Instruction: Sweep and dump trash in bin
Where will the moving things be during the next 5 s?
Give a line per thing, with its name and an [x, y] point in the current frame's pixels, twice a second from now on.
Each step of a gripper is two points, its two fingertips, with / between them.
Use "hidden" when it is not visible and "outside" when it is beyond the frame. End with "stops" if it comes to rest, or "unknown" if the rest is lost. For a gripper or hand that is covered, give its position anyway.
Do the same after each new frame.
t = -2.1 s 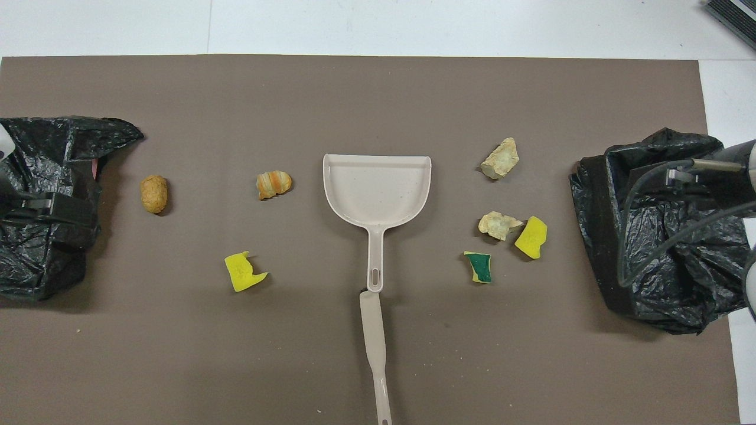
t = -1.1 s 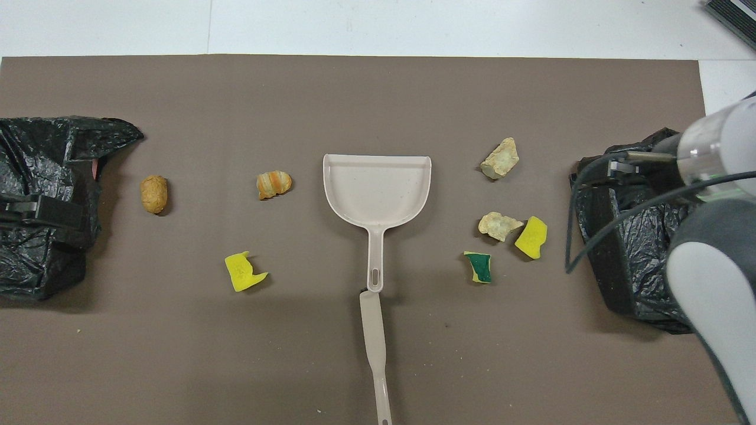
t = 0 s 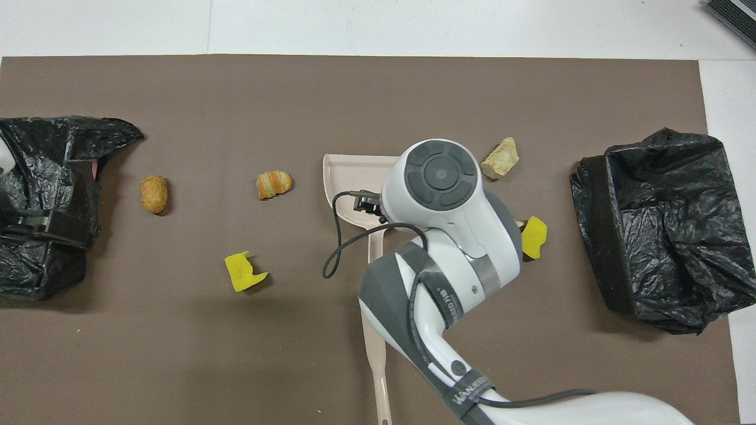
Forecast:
beige dustpan: [377, 205] [377, 205] [379, 203] [382, 188] [384, 167] [394, 168] [403, 183] [399, 195] [386, 202] [378, 205] [376, 208]
beige hand brush: [377, 359] [377, 359] [377, 359] [377, 359] [377, 359] [377, 359] [377, 359] [380, 361] [371, 362] [326, 349] [265, 329]
robot's left gripper: [88, 242]/[25, 239] [159, 284]/[112, 270] [186, 300]/[148, 277] [231, 332]/[197, 305] [313, 359]/[271, 338] [378, 397]/[331, 391] [400, 398]/[354, 397] [392, 396]/[369, 396] [389, 401]/[376, 401] [336, 382]/[322, 385] [262, 346]/[248, 353]
robot's right gripper: [420, 218]/[373, 210] [394, 255]/[351, 250] [388, 254]/[366, 251] [393, 232]/[378, 232] [432, 200]/[420, 210] [460, 184]/[455, 199] [461, 181]/[460, 197] [444, 185]/[444, 200] [440, 188]/[441, 203] [425, 193]/[426, 208] [426, 194]/[427, 209]

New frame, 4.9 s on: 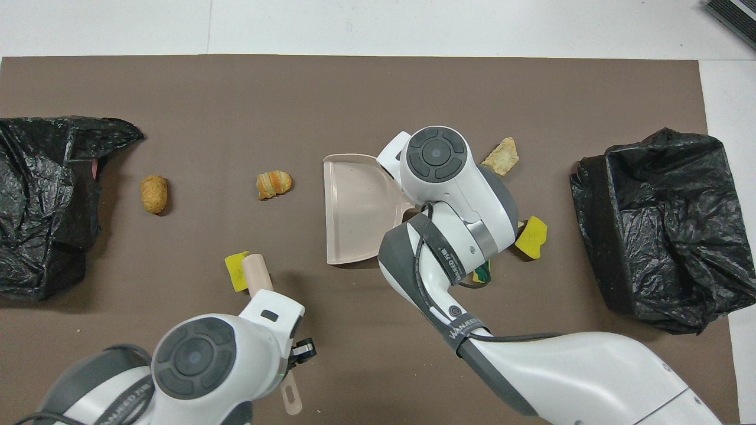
beige hand brush: [273, 332] [230, 317] [235, 304] [288, 278] [294, 257] [218, 237] [148, 227] [137, 223] [162, 223] [261, 230] [318, 251]
brown oval nugget: [154, 194] [154, 194] [154, 194] [154, 194] [154, 194] hidden [154, 194] [158, 193] [185, 192] [286, 197] [350, 214]
orange-striped croissant piece: [274, 184] [274, 184] [274, 184] [274, 184] [274, 184] [274, 184] [274, 184] [274, 184] [278, 184] [311, 185] [367, 184]
notched yellow sponge scrap: [244, 272] [244, 272] [255, 262] [304, 242] [351, 230] [351, 230] [351, 230] [351, 230] [350, 230] [351, 231] [365, 234]
robot's left gripper: [271, 350]/[257, 357] [234, 347]/[221, 354] [259, 323]/[248, 330] [317, 294]/[305, 298] [321, 290]/[308, 292] [234, 267]/[221, 270] [150, 257]/[135, 260] [140, 256]/[126, 259] [197, 248]/[184, 249] [274, 264]/[262, 263] [322, 281]/[310, 279]

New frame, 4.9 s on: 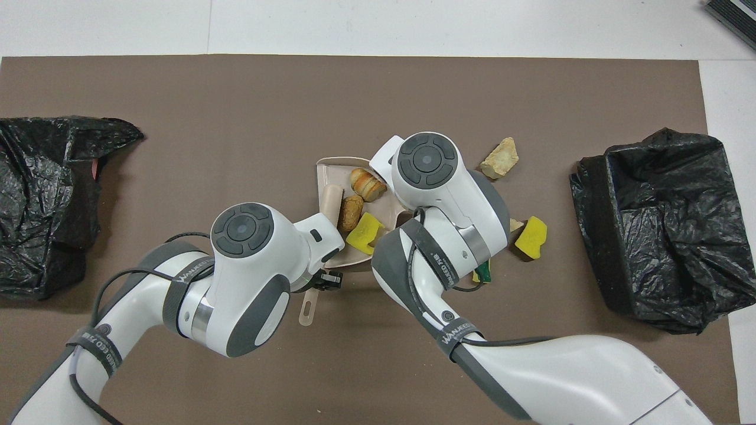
beige dustpan: [370, 210] [370, 210] [428, 180] [536, 153] [682, 184] [714, 215] [721, 227] [739, 231] [747, 219] [744, 209] [722, 192]
beige hand brush: [320, 253] [305, 240] [258, 260] [302, 318] [342, 341] stops
brown oval nugget: [350, 214] [350, 214] [408, 184] [512, 159] [654, 191] [695, 218] [691, 230] [650, 236] stops
orange-striped croissant piece: [367, 184] [367, 184] [426, 152] [529, 123] [668, 154] [707, 183] [701, 196] [657, 195] [650, 184] stops
notched yellow sponge scrap: [365, 234] [365, 234] [424, 205] [531, 183] [673, 213] [720, 239] [726, 248] [740, 245] [738, 244] [693, 218] hidden
robot's left gripper: [322, 284]/[310, 282] [280, 261]/[267, 262] [260, 299]/[247, 300] [309, 354]/[295, 355] [360, 374]/[347, 376] [373, 370]/[336, 375] [355, 333]/[306, 339] [274, 265]/[222, 269] [181, 225]/[125, 230] [125, 222]/[66, 232] [93, 226]/[33, 237]
robot's right gripper: [420, 196]/[421, 211] [422, 194]/[423, 209] [481, 158]/[482, 174] [603, 134]/[605, 151] outside outside outside outside outside outside outside

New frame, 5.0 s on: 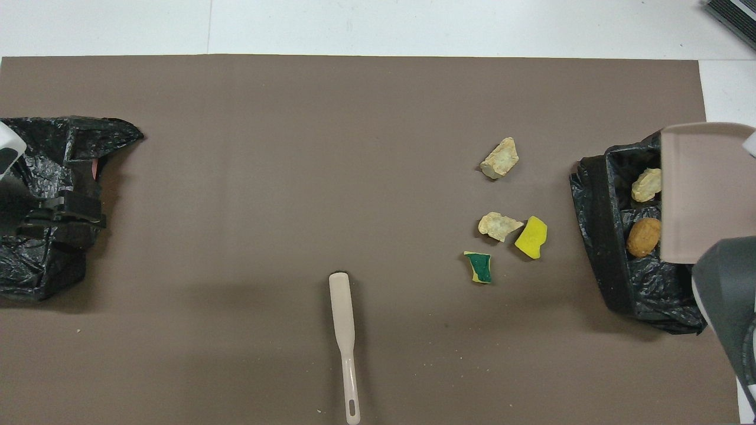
beige dustpan: [725, 192] [566, 164] [439, 141] [357, 148] [345, 162] [342, 168] [339, 177] [339, 177] [339, 177] [337, 174] [326, 155]
beige hand brush: [346, 345] [346, 345] [346, 345] [346, 345] [346, 345] [346, 345] [346, 345] [346, 345] [346, 345] [350, 343] [374, 336]
robot's left gripper: [93, 225]/[34, 236] [88, 234]/[25, 242] [90, 234]/[28, 236] [107, 234]/[47, 234] [108, 233]/[48, 232] [129, 223]/[73, 219] [199, 204]/[151, 197] [276, 199]/[232, 192] [353, 218]/[309, 216] [353, 226]/[334, 225] [315, 203]/[300, 200]
robot's right gripper: outside [605, 192]/[592, 208] [462, 189]/[445, 196] [374, 197]/[359, 199] [353, 212]/[338, 213] [353, 213]/[329, 214] [364, 252]/[321, 255] [362, 333]/[321, 337] [369, 384]/[335, 387] [362, 389]/[349, 390] [377, 385]/[364, 386]

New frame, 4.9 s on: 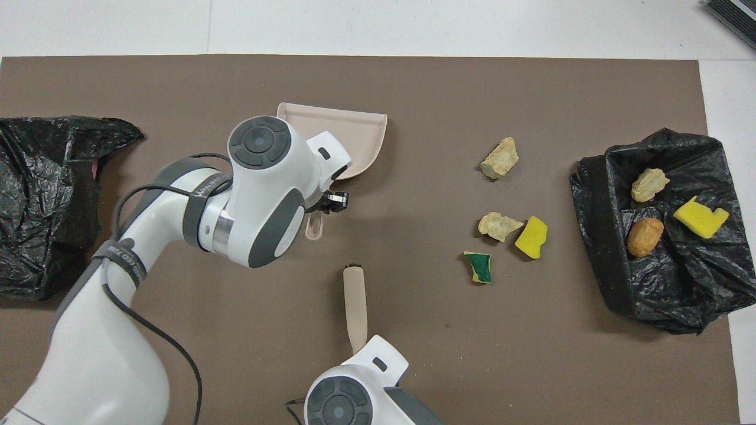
beige dustpan: [328, 157] [312, 145] [323, 166] [349, 206] [372, 237] [376, 240] [376, 241] [374, 240] [358, 227] stops
beige hand brush: [359, 340] [450, 313] [492, 295] [529, 283] [523, 283] [456, 281] [429, 265] [453, 251] [535, 183] [499, 186] [411, 228]
yellow sponge wedge: [532, 237] [532, 237] [532, 237] [525, 237] [499, 238] [428, 238] [390, 236] [388, 235] [370, 218] [368, 217] [364, 226]
green and yellow sponge scrap: [478, 267] [478, 267] [478, 267] [478, 267] [473, 269] [422, 271] [387, 272] [385, 270] [367, 254] [366, 253] [365, 261]
flat beige food scrap: [499, 226] [499, 226] [499, 226] [497, 226] [476, 227] [406, 229] [364, 231] [362, 230] [343, 216] stops
chunky beige food scrap: [500, 158] [500, 158] [500, 158] [500, 158] [500, 158] [500, 158] [500, 158] [500, 158] [498, 160] [471, 176] [385, 230]
robot's left gripper: [326, 208]/[311, 206] [274, 201]/[263, 192] [275, 217]/[271, 203] [306, 258]/[302, 243] [319, 274]/[313, 260] [318, 278]/[313, 265] [318, 278]/[313, 264] [306, 269]/[299, 256] [299, 264]/[292, 251] [299, 264]/[293, 251] [295, 269]/[289, 255]
robot's right gripper: [368, 386]/[355, 387] [452, 367]/[437, 365] [529, 327]/[515, 322] [567, 319]/[553, 318] [517, 324]/[504, 324] [447, 335]/[434, 337] [444, 314]/[431, 315] [530, 254]/[516, 257] [563, 198]/[551, 202] [522, 215]/[510, 219] [436, 260]/[425, 264]

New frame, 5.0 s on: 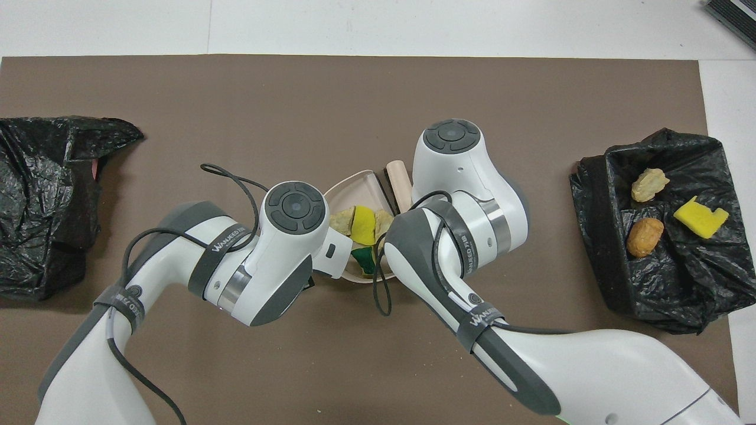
beige dustpan: [356, 231] [353, 233] [304, 214] [231, 190] [137, 194] [45, 211] [11, 211] hidden hidden hidden hidden
beige hand brush: [411, 228] [409, 238] [417, 252] [382, 324] [378, 348] stops
yellow sponge wedge: [364, 226] [365, 227] [320, 210] [249, 188] [159, 191] [65, 210] hidden hidden [5, 194] stops
green and yellow sponge scrap: [365, 261] [358, 261] [309, 246] [230, 224] [134, 229] [43, 251] hidden hidden hidden hidden hidden
flat beige food scrap: [343, 221] [340, 220] [296, 201] [226, 174] [137, 173] [43, 194] hidden hidden [43, 152] stops
chunky beige food scrap: [385, 230] [384, 240] [340, 228] [265, 211] [169, 221] [76, 238] [17, 232] [10, 226] [5, 225] stops
robot's left gripper: [295, 269]/[289, 255] [287, 264]/[282, 250] [236, 234]/[233, 220] [155, 203]/[156, 187] [45, 198]/[49, 181] outside outside outside outside outside outside
robot's right gripper: [438, 260]/[426, 264] [428, 278]/[415, 280] [422, 294]/[408, 294] [392, 364]/[378, 364] [388, 396]/[374, 396] [395, 399]/[382, 399] [400, 391]/[371, 391] [445, 282]/[397, 268] [583, 205]/[527, 190] [684, 210]/[614, 196] [687, 212]/[617, 198]

